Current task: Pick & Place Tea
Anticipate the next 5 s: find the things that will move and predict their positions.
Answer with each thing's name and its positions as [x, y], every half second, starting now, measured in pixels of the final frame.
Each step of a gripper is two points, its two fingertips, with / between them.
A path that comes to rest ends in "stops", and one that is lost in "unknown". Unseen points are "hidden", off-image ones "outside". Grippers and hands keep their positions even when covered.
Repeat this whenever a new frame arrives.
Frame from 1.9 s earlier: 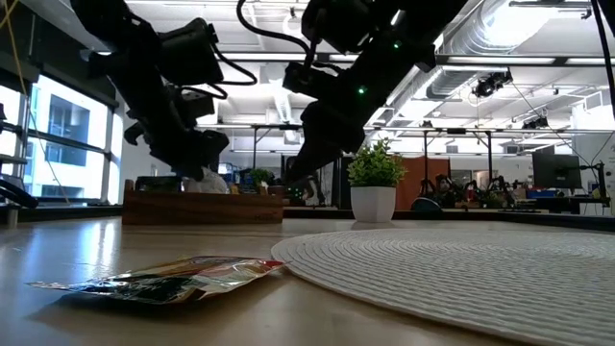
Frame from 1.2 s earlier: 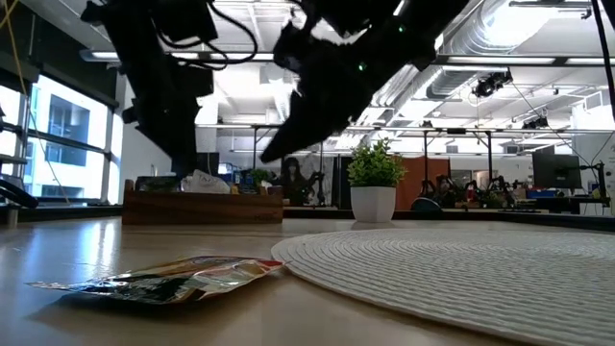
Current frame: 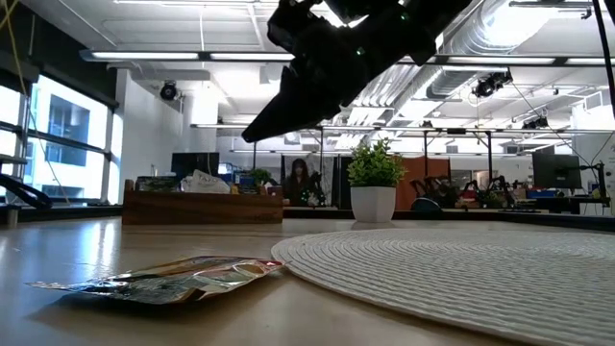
white and orange tea packet: hidden hidden hidden [240, 162] [241, 161] [243, 160] [244, 160] [266, 176] [297, 104] [297, 76] [269, 69]
robot's left gripper: outside outside [120, 207]/[120, 207] [218, 166]/[217, 166] [222, 165]/[222, 165] [226, 163]/[226, 163] [227, 162]/[227, 163] [223, 162]/[223, 166] [174, 119]/[178, 125] [198, 104]/[209, 95] [245, 81]/[251, 64]
robot's right gripper: [244, 138]/[244, 138] [242, 136]/[243, 136] [241, 134]/[241, 134] [252, 138]/[253, 138] [258, 143]/[264, 151] [252, 145]/[259, 155] [254, 149]/[255, 150] [272, 168]/[272, 168] [305, 77]/[306, 77] [324, 66]/[324, 66] [276, 62]/[276, 62]

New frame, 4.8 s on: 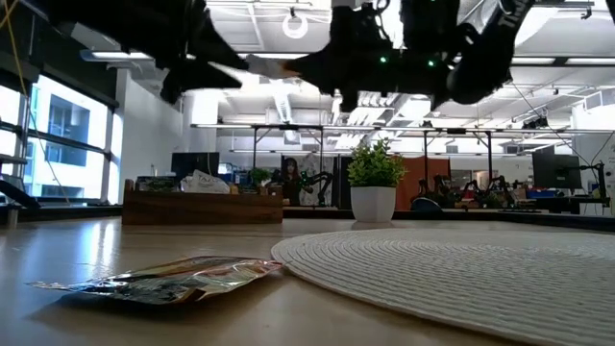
white and orange tea packet: [273, 67] [264, 71] [240, 86] [214, 128] [206, 165] [195, 174] [190, 186] [189, 193] stops
wooden tea organizer box: [203, 206] [203, 206] [203, 206] [203, 206] [203, 206] [196, 206] [187, 206] stops
robot's left gripper: [239, 86]/[246, 69] [245, 79]/[250, 66] [242, 84]/[242, 83] [201, 111]/[201, 111] [200, 158]/[200, 158] [191, 166]/[191, 166] [183, 181]/[183, 181] [184, 186]/[182, 188] [160, 169]/[159, 171] [182, 111]/[185, 109] [178, 91]/[181, 87]
robot's right gripper: [288, 67]/[288, 67] [273, 67]/[273, 67] [271, 92]/[273, 95] [290, 122]/[291, 126] [298, 140]/[299, 143] [298, 141]/[299, 143] [299, 141]/[299, 143] [298, 140]/[299, 143] [285, 96]/[283, 99] [253, 15]/[243, 28] [188, 210]/[163, 209]

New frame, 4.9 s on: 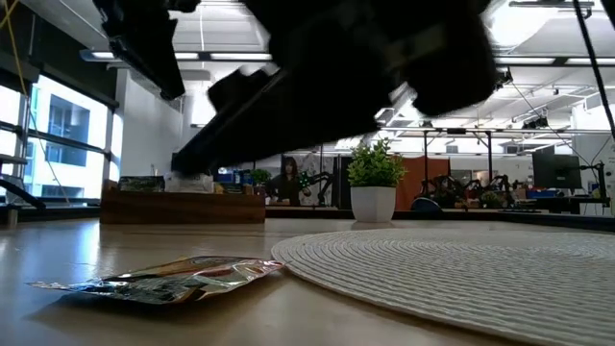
shiny red foil tea packet: [173, 280] [196, 233] [220, 185] [243, 138] [242, 167] [238, 171] hidden hidden hidden hidden hidden
robot's left gripper: [179, 94]/[183, 91] [165, 85]/[167, 81] [164, 85]/[168, 81] [170, 82]/[175, 80] [170, 81]/[175, 80] [170, 81]/[175, 80] [170, 81]/[175, 80] [168, 67]/[172, 65] [136, 20]/[137, 10] outside [186, 38]/[181, 28]
robot's right gripper: [202, 151]/[177, 160] outside/[170, 341] [193, 194]/[192, 192] [245, 131]/[247, 131] [248, 161]/[248, 162] [241, 164]/[244, 166] [236, 162]/[245, 168] [231, 84]/[235, 89] outside outside outside

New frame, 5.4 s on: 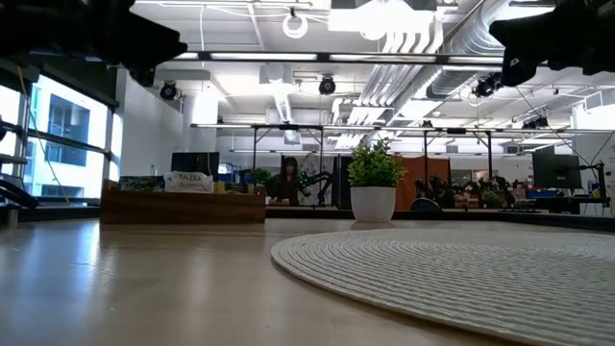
robot's left gripper: [187, 45]/[179, 33] [162, 38]/[155, 27] [164, 95]/[158, 87] [163, 101]/[157, 92] stops
robot's right gripper: [492, 25]/[491, 26] [488, 30]/[487, 31] [488, 41]/[487, 41] [486, 80]/[485, 81] stops

